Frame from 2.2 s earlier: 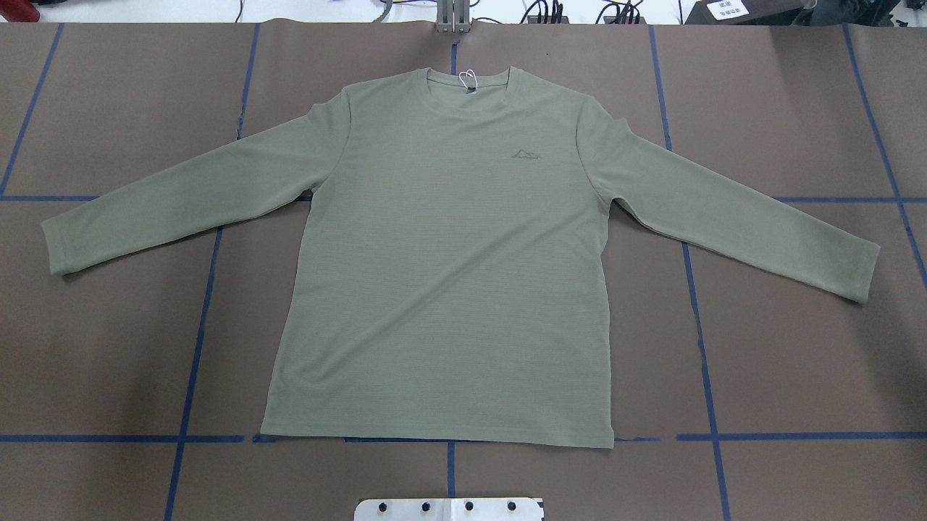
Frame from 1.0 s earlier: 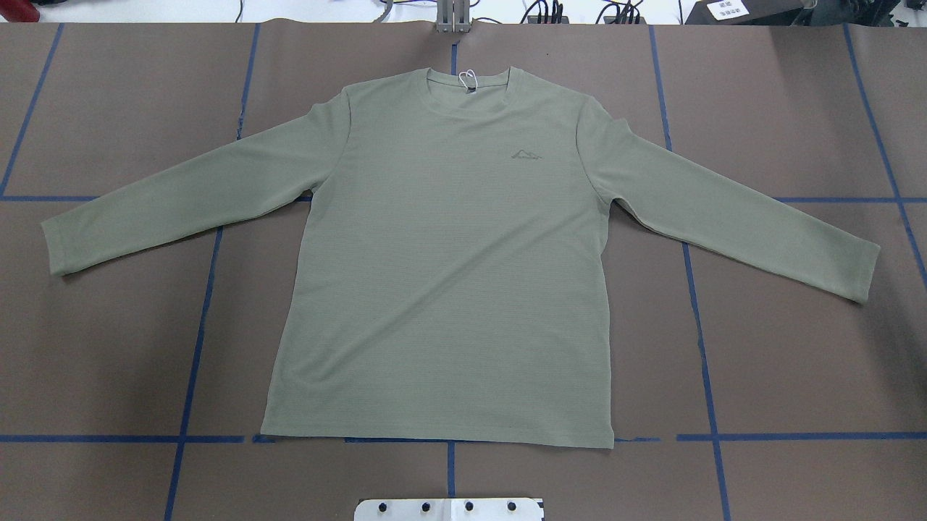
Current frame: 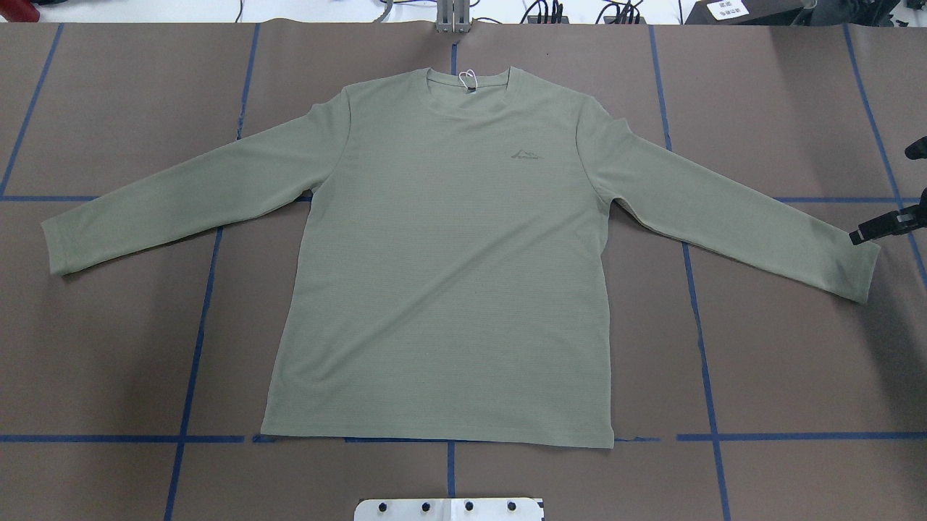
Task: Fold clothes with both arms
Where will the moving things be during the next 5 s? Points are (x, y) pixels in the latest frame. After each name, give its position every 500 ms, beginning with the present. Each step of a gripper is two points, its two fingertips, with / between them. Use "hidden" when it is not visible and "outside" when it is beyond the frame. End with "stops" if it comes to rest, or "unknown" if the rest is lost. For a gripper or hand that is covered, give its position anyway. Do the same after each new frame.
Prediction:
green long-sleeve shirt: (452, 252) (452, 252) (452, 252) (452, 252) (452, 252) (452, 252) (450, 251) (447, 250) (435, 250) (425, 252) (421, 254)
robot's right gripper: (855, 239)/(897, 229) (852, 252)/(896, 244) (848, 265)/(892, 258) (845, 269)/(890, 262) (848, 271)/(881, 266) (856, 269)/(862, 268) (843, 260)/(844, 260) (776, 190)/(777, 190) (638, 108)/(639, 108) (470, 109)/(472, 109) (401, 167)/(403, 167)

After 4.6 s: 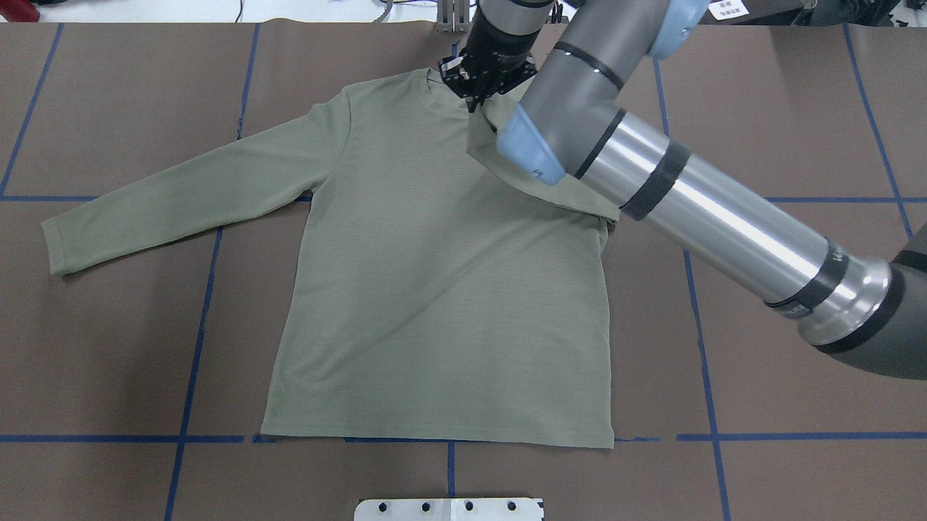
robot's left gripper: outside outside outside outside outside outside outside/(1, 187) (6, 223)/(58, 214) (18, 241)/(71, 229) (28, 250)/(80, 240) (36, 254)/(82, 246)
robot's right gripper: (440, 126)/(442, 126) (387, 177)/(389, 177) (356, 177)/(358, 176) (339, 172)/(341, 172) (292, 183)/(337, 178) (311, 175)/(369, 172) (417, 152)/(476, 154) (542, 142)/(602, 139) (595, 155)/(657, 148) stops

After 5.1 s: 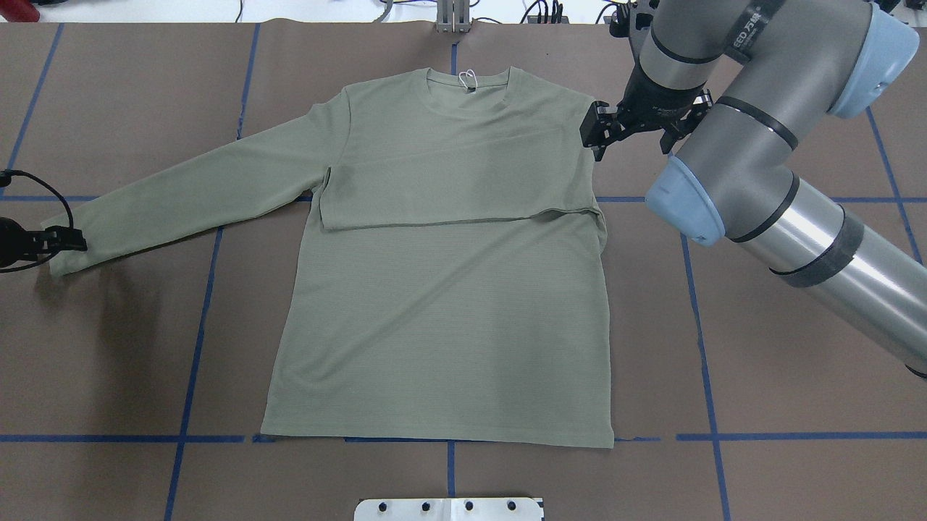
green long-sleeve shirt: (419, 255) (419, 255) (423, 255) (429, 256) (438, 256) (447, 259) (453, 263) stops
robot's left gripper: (39, 254)/(81, 246) (56, 250)/(70, 248) (72, 240)/(73, 240) (142, 194)/(144, 194) (258, 114)/(260, 113) (425, 80)/(427, 79) (514, 126)/(515, 125) (561, 165)/(564, 163) (526, 178)/(571, 152) (417, 171)/(472, 154) (270, 204)/(327, 203)
robot's right gripper: (598, 157)/(659, 149) (597, 156)/(658, 149) (603, 159)/(665, 152) (635, 174)/(697, 167) (681, 191)/(743, 183) (728, 187)/(789, 179) (733, 185)/(795, 177) (731, 184)/(793, 177) (720, 184)/(781, 177) (660, 212)/(719, 213) (601, 309)/(659, 314)

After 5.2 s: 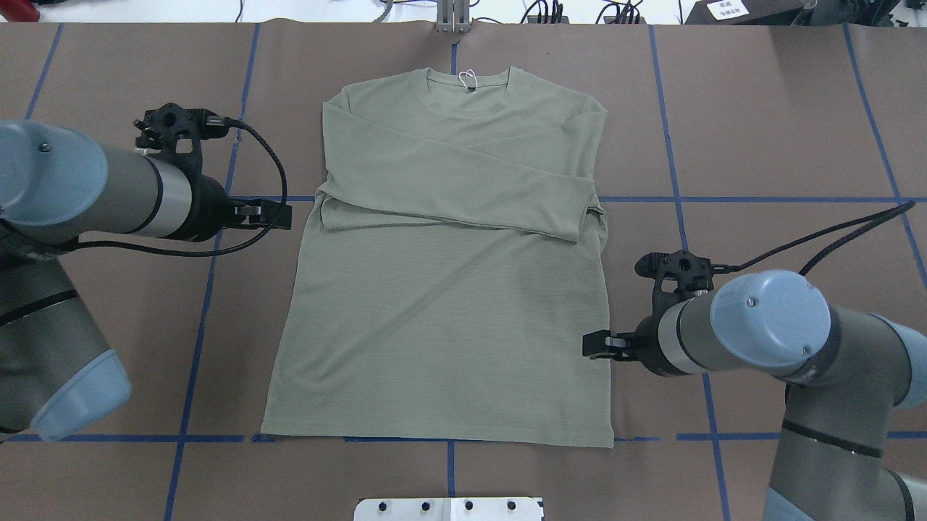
robot's left gripper: (230, 220)/(288, 222) (175, 246)/(235, 248) (175, 252)/(235, 254) (175, 253)/(235, 255) (176, 254)/(236, 255) (177, 255)/(237, 256) (177, 254)/(237, 256) (179, 254)/(239, 256) (193, 275)/(252, 273) (246, 389)/(302, 377) (246, 420)/(300, 409)
robot's right gripper: (593, 351)/(651, 356) (590, 419)/(648, 423) (591, 434)/(647, 436) (583, 438)/(634, 440) (582, 437)/(629, 438) (584, 434)/(631, 435) (597, 436)/(618, 436) (604, 435)/(609, 436) (597, 432)/(599, 432) (595, 423)/(597, 423) (597, 418)/(598, 418)

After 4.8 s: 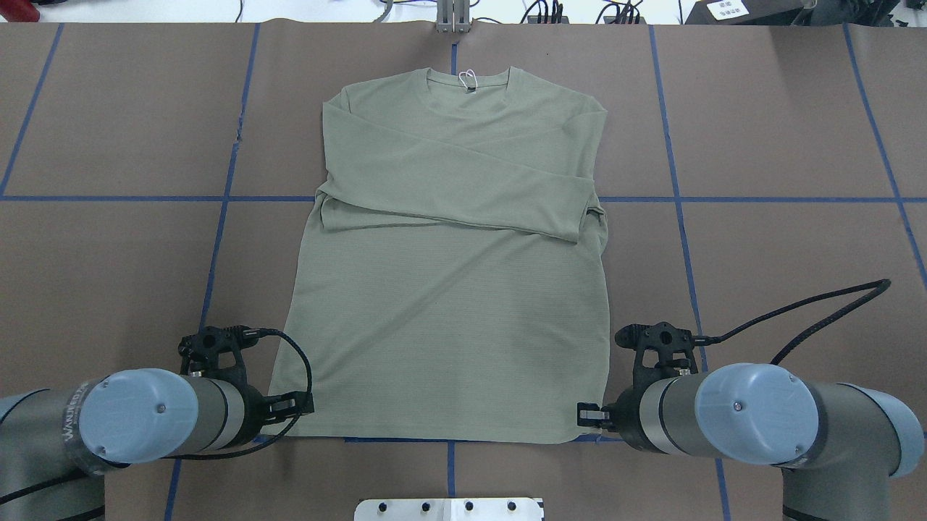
green long-sleeve shirt: (453, 263) (453, 263) (453, 263) (453, 263) (453, 264) (454, 275) (456, 330) (455, 326) (450, 261) (449, 241) (449, 235)
robot's left gripper: (248, 417)/(303, 405) (247, 421)/(298, 410) (249, 420)/(294, 411) (263, 419)/(286, 414) (275, 415)/(276, 415) (259, 435)/(260, 435) outside (238, 442)/(239, 442) (246, 254)/(248, 254) (263, 160)/(265, 160) (283, 150)/(284, 150)
robot's right gripper: (596, 420)/(598, 420) (599, 415)/(600, 415) (603, 412)/(604, 412) (604, 410)/(606, 410) (606, 409)/(607, 409) (632, 423)/(634, 423) (667, 488)/(669, 488) (670, 413)/(671, 413) (642, 259)/(644, 259) (601, 157)/(602, 158) (593, 148)/(595, 149)

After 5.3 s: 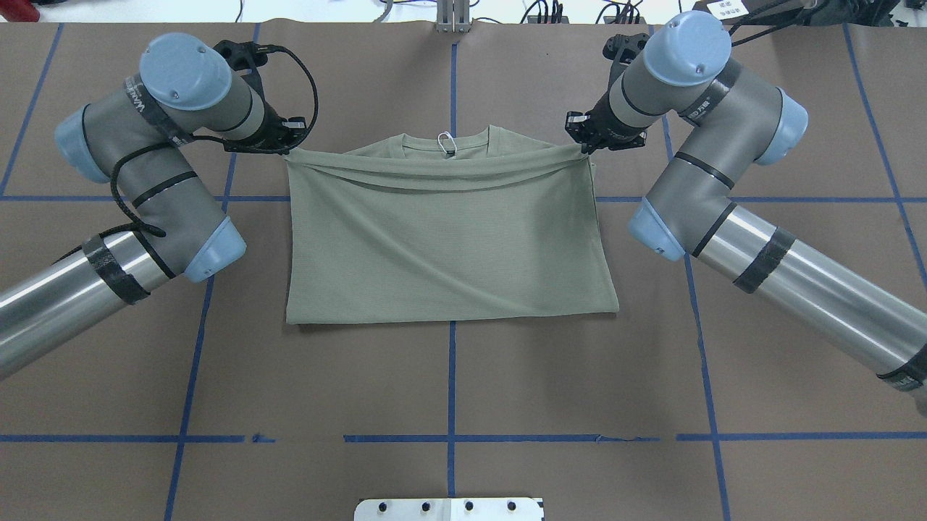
green long-sleeve shirt: (449, 233) (450, 233) (450, 233) (450, 233) (450, 233) (453, 236) (476, 255) (533, 323) (563, 384) stops
robot's left gripper: (284, 149)/(285, 149) (289, 145)/(292, 145) (269, 138)/(317, 129) (260, 136)/(318, 125) (258, 137)/(317, 125) (258, 138)/(317, 126) (260, 136)/(319, 125) (280, 158)/(340, 149) (306, 212)/(365, 206) (352, 327)/(410, 315) (359, 360)/(413, 345)
robot's right gripper: (585, 149)/(586, 149) (578, 144)/(581, 145) (578, 176)/(616, 184) (574, 259)/(623, 268) (575, 281)/(620, 288) (604, 295)/(609, 296) (632, 329)/(633, 330) (678, 455)/(679, 455) outside (623, 506)/(672, 515) (598, 432)/(660, 449)

